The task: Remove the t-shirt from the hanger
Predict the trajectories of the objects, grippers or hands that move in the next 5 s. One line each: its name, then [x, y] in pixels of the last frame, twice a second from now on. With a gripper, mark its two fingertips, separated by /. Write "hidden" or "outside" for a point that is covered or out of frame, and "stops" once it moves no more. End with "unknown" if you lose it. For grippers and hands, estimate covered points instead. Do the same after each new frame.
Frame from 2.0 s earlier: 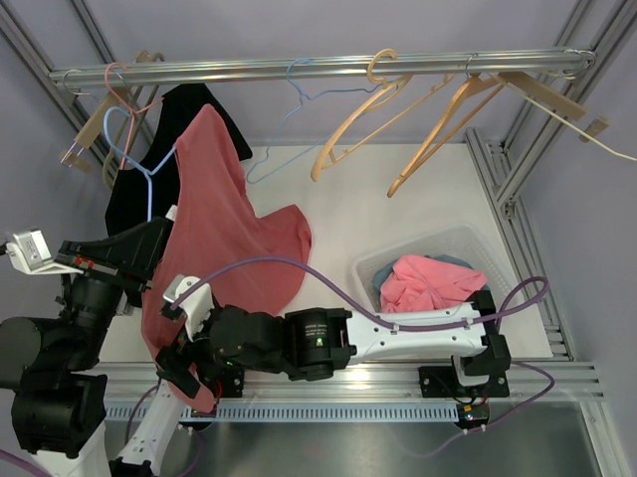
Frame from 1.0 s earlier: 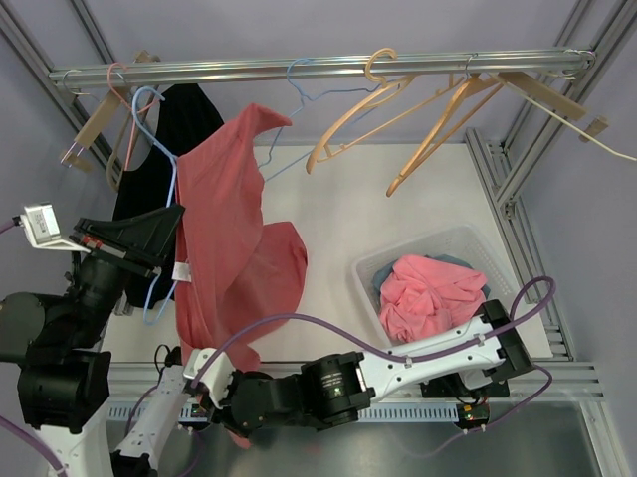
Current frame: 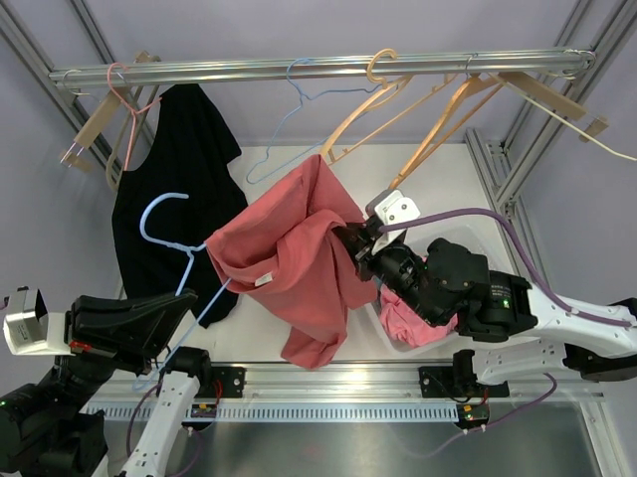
coral red t-shirt: [297, 254] [295, 264] [326, 244] [429, 171] [420, 227] [416, 269] [419, 277] stops
blue wire hanger: [213, 258] [219, 268] [216, 263] [193, 254] [189, 245] [191, 230] [195, 221] [197, 206] [205, 190] [236, 154] [246, 133]
robot's left gripper: [191, 290]/[191, 291] [193, 302]/[193, 303] [196, 296]/[196, 296] [167, 290]/[167, 290] [165, 282]/[166, 282] [174, 256]/[175, 256] [187, 231]/[187, 232] [193, 211]/[193, 211] [206, 192]/[206, 192] [237, 153]/[238, 153] [241, 129]/[241, 129]
robot's right gripper: [337, 222]/[337, 222] [310, 213]/[337, 191] [350, 195]/[350, 195] [491, 76]/[491, 76] [448, 152]/[448, 152] [447, 253]/[447, 253] [432, 267]/[451, 276] [412, 241]/[412, 241] [405, 285]/[405, 285] [403, 284]/[409, 286] [405, 280]/[416, 283]

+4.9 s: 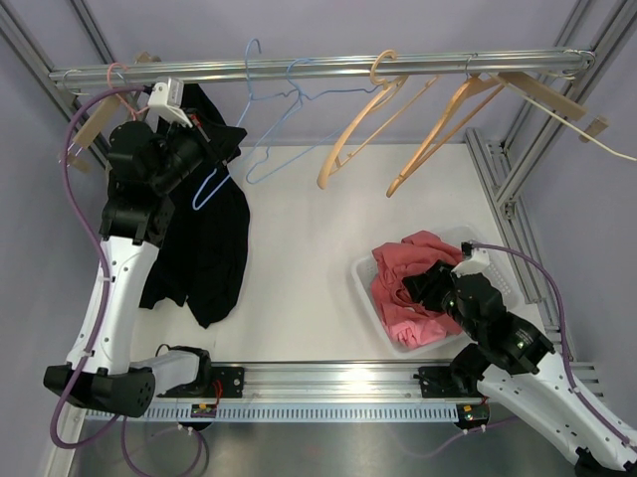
blue wire hanger: [246, 131] [246, 139] [254, 122] [252, 130] [260, 118] [255, 121] [263, 120] [253, 121] [255, 126] [255, 132] [255, 135]
black t-shirt: [181, 207] [181, 207] [181, 207] [181, 207] [181, 207] [181, 207] [193, 210] [203, 207] [211, 226] [210, 252] [211, 268]
pink wire hanger: [147, 129] [147, 129] [147, 129] [147, 129] [147, 129] [147, 129] [144, 129] [158, 123] [171, 169] [170, 199] [168, 214]
robot's left gripper: [243, 130]/[244, 130] [243, 141]/[243, 141] [235, 155]/[254, 154] [165, 147]/[190, 143] [126, 143]/[150, 136] [130, 140]/[141, 137] [146, 137]/[146, 136] [154, 121]/[155, 121] [171, 178]/[171, 178] [162, 200]/[163, 200] [160, 220]/[161, 221]
robot's right gripper: [405, 279]/[416, 282] [408, 274]/[420, 276] [418, 258]/[437, 259] [415, 258]/[433, 256] [400, 272]/[416, 267] [392, 271]/[408, 264] [397, 271]/[412, 262] [380, 270]/[394, 260] [333, 294]/[346, 278] [214, 365]/[234, 324] [177, 356]/[179, 353]

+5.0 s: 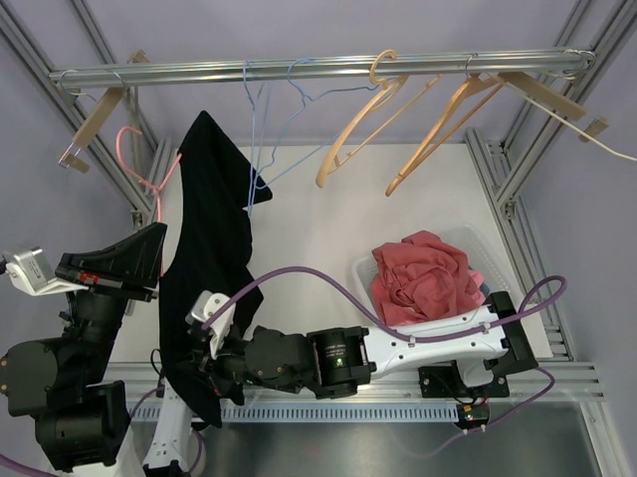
black t-shirt: [211, 268] [219, 283] [264, 333] [284, 331] [290, 321] [291, 309] [289, 300] stops
pink wire hanger: [168, 215] [179, 234] [252, 436] [281, 415] [281, 402] [293, 387] [297, 376] [297, 375] [297, 375] [300, 374] [299, 331]
robot's left gripper: [160, 220]/[161, 220] [154, 223]/[155, 223] [144, 259]/[144, 259] [209, 264]/[209, 264] [222, 224]/[222, 225] [294, 242]/[295, 242] [307, 325]/[316, 335] [299, 356]/[313, 372] [302, 373]/[315, 389] [315, 385]/[315, 385] [312, 350]/[312, 350]
robot's right gripper: [178, 360]/[178, 360] [211, 457]/[211, 457] [285, 398]/[285, 398] [330, 340]/[330, 340] [333, 263]/[333, 263] [337, 238]/[337, 238] [343, 230]/[343, 230] [338, 228]/[338, 228] [337, 231]/[337, 231] [341, 232]/[341, 232] [365, 252]/[365, 252]

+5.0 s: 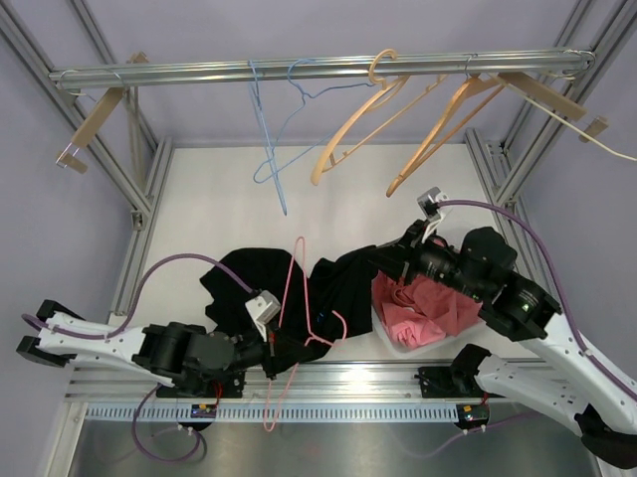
black t-shirt: [291, 303] [291, 310] [291, 313] [287, 313] [285, 313] [315, 309] [386, 266] [437, 226] [442, 250] [426, 270] [431, 273]
pink wire hanger: [299, 330] [286, 295] [228, 248] [192, 237] [196, 236] [195, 236] [193, 234] [195, 233] [194, 229] [193, 219] [249, 195]
robot's left gripper: [312, 350]/[312, 350] [302, 319]/[303, 319] [248, 266]/[248, 266] [208, 251]/[208, 251] [218, 257]/[218, 257] [217, 256]/[218, 257] [214, 254]/[214, 255] [219, 254]/[219, 255] [218, 253]/[218, 254] [217, 240]/[217, 241] [290, 217]/[291, 218]
robot's right gripper: [365, 252]/[365, 252] [337, 302]/[337, 302] [300, 319]/[302, 318] [251, 326]/[278, 306] [278, 339]/[290, 328] [320, 272]/[320, 272] [430, 201]/[430, 201] [483, 163]/[483, 163] [453, 226]/[453, 226] [412, 274]/[414, 275] [412, 265]/[443, 272]

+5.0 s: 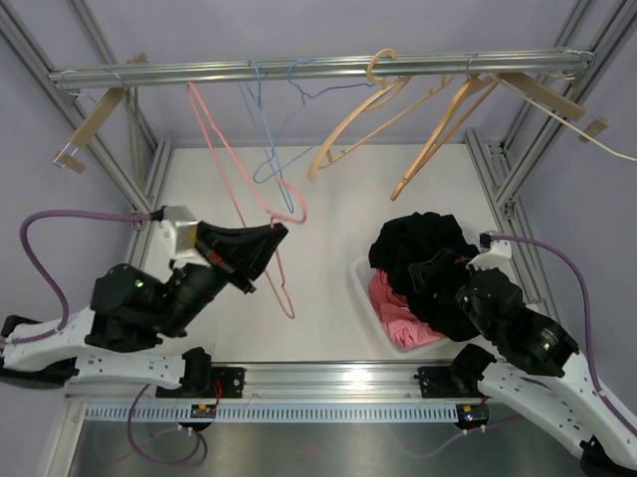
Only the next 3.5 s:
pink wire hanger: [251, 197] [222, 163] [223, 152] [233, 144] [232, 141] [222, 137] [228, 134] [220, 120]
robot's left gripper: [285, 226]/[286, 226] [254, 166]/[254, 166] [236, 136]/[236, 136] [242, 123]/[242, 123] [238, 119]/[238, 119] [235, 136]/[235, 127] [224, 159]/[230, 153] [217, 238]/[238, 270]
robot's right gripper: [412, 265]/[442, 272] [410, 270]/[441, 273] [409, 272]/[439, 273] [407, 274]/[437, 274] [406, 274]/[436, 274] [407, 274]/[437, 274] [445, 262]/[473, 260] [531, 273]/[547, 270]

